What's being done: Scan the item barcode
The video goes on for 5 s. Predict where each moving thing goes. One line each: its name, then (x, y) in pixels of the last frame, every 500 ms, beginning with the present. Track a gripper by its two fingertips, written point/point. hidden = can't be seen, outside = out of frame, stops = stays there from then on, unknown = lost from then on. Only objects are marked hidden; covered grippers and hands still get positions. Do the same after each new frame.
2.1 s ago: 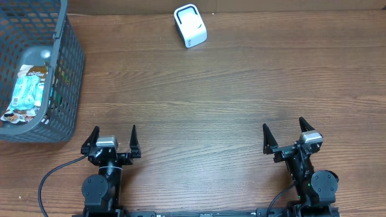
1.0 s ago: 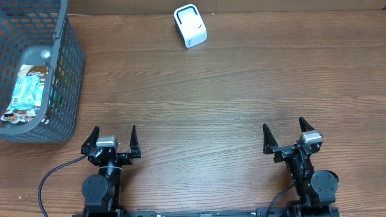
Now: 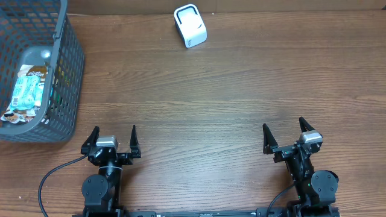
robot's left gripper: (99, 128)/(132, 126) (99, 128)/(132, 126) (99, 128)/(132, 126) (99, 128)/(132, 126) (99, 128)/(132, 126) (99, 128)/(132, 126) (99, 128)/(132, 126) (99, 128)/(132, 126) (99, 128)/(132, 126) (99, 128)/(132, 126) (108, 123)/(141, 127)

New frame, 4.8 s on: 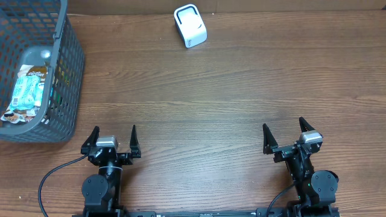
robot's left gripper: (99, 127)/(132, 126) (101, 121)/(137, 131) (87, 108)/(129, 117) (102, 79)/(138, 80) (110, 54)/(120, 54) (69, 15)/(74, 14) outside outside/(17, 73) (24, 109)/(49, 90) (37, 107)/(62, 91) (42, 110)/(67, 96)

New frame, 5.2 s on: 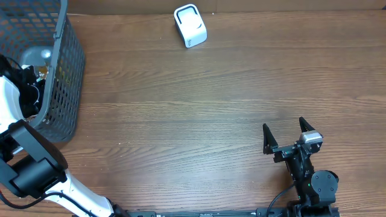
small jar with green lid: hidden hidden hidden (10, 66) (76, 46) (148, 64) (187, 82) (202, 92) (210, 94) (222, 96) (226, 98)
robot's left gripper: (45, 109)/(67, 96) (45, 108)/(66, 97) (43, 109)/(59, 100) outside/(10, 57) (63, 48)/(82, 39) (133, 60)/(153, 56) (178, 79)/(197, 77) (193, 89)/(210, 87) (202, 89)/(220, 87) (212, 95)/(229, 92) (219, 96)/(235, 94)

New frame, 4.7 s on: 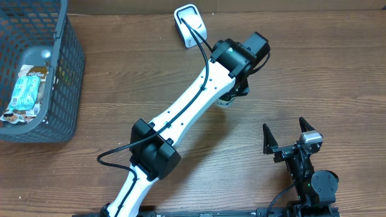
small jar with green lid: (225, 96) (226, 99) (224, 104) (223, 107) stops
small teal tissue packet: hidden hidden hidden (223, 100) (223, 100) (223, 99) (222, 99) (223, 100) (223, 100) (219, 97) (207, 90)
robot's left gripper: (216, 93)/(233, 91) (219, 98)/(236, 95) (217, 105)/(232, 103) (215, 105)/(236, 103) (210, 107)/(238, 106) (207, 97)/(234, 99) (213, 97)/(229, 100) (211, 98)/(230, 101) (215, 100)/(230, 102) (220, 101)/(223, 102) (202, 89)/(206, 90)

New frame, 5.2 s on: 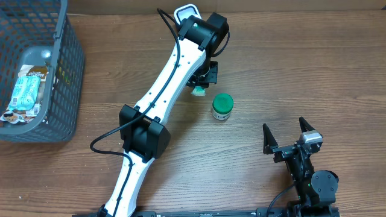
small teal tissue packet: (200, 86) (186, 96) (174, 108) (172, 110) stops
robot's left gripper: (197, 87)/(200, 87) (182, 98)/(185, 98) (170, 110)/(174, 110) (161, 115)/(182, 116) (157, 105)/(175, 104) (158, 92)/(170, 92) (148, 99)/(167, 98) (153, 98)/(167, 97) (162, 110)/(174, 110) (165, 114)/(175, 115) (158, 105)/(173, 104)

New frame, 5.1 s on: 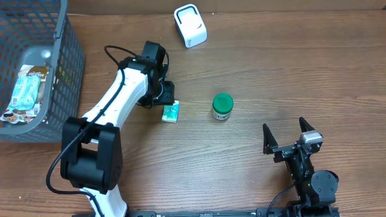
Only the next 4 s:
small teal tissue packet: (171, 112) (171, 112) (172, 112) (173, 112) (172, 112) (172, 112) (172, 112) (173, 112) (179, 115)
robot's left gripper: (157, 102)/(172, 102) (160, 110)/(169, 110) (166, 113)/(172, 113) (169, 110)/(170, 110) (176, 107)/(176, 107) (164, 106)/(171, 107) (162, 107)/(173, 107) (169, 113)/(174, 113) (175, 110)/(176, 110)

